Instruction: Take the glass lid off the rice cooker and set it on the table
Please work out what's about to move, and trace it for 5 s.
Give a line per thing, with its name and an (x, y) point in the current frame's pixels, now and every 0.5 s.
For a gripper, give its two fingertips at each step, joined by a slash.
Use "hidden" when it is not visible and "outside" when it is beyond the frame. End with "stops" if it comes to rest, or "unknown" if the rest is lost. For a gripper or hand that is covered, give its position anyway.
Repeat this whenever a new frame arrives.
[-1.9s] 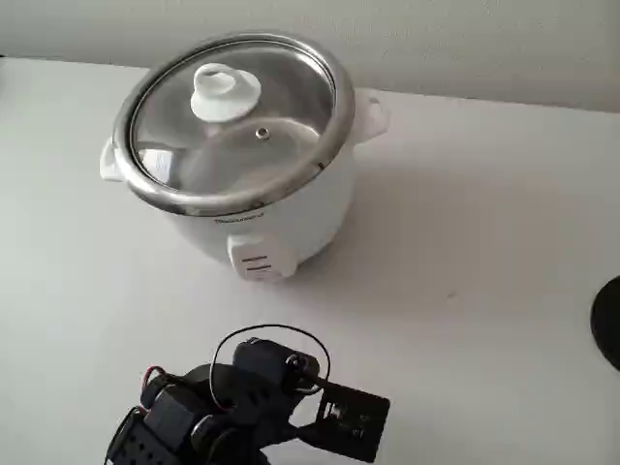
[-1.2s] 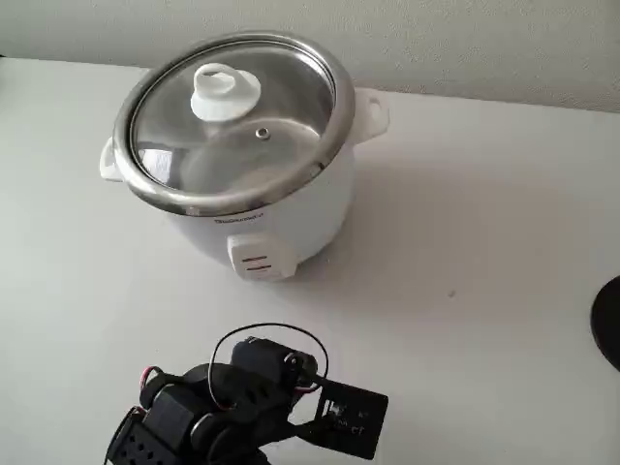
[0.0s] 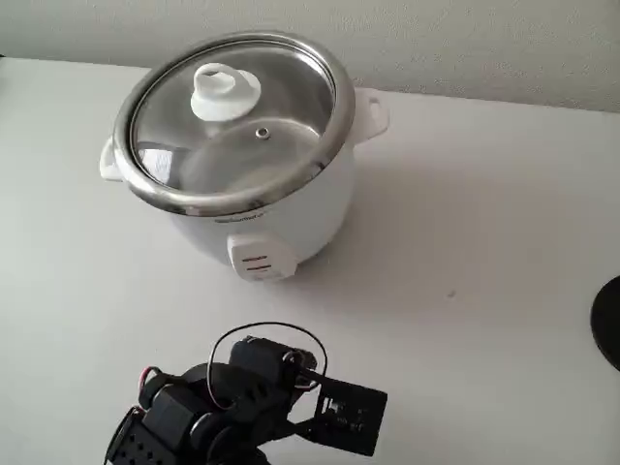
glass lid with white knob: (233, 116) (233, 116) (233, 116) (233, 116) (233, 116) (233, 116) (233, 116) (233, 116) (233, 95) (233, 74) (368, 186)
gripper: (328, 363)/(325, 361) (402, 365)/(370, 338) (348, 225)/(297, 202) (239, 119)/(173, 113) (195, 73)/(130, 74) (231, 43)/(170, 43) (251, 38)/(193, 33) (235, 36)/(230, 36) (229, 9)/(229, 9) outside (451, 105)/(451, 105)

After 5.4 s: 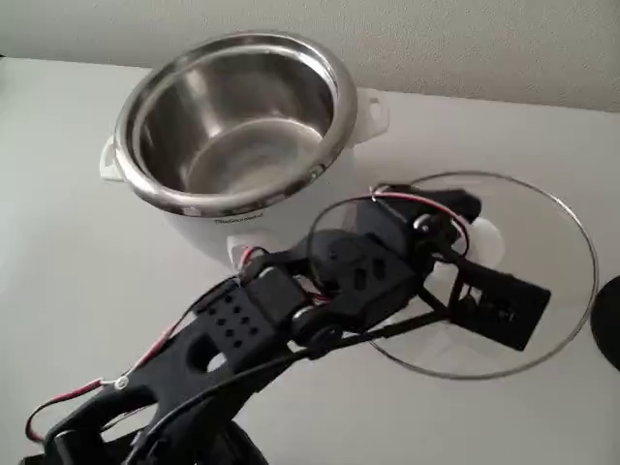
glass lid with white knob: (476, 275) (439, 293) (427, 302) stops
gripper: (499, 199)/(499, 199) (459, 236)/(459, 236) (453, 257)/(443, 250) (435, 280)/(399, 257) (368, 265)/(343, 253) (277, 306)/(277, 306) (295, 346)/(295, 346) (308, 357)/(308, 357) stops

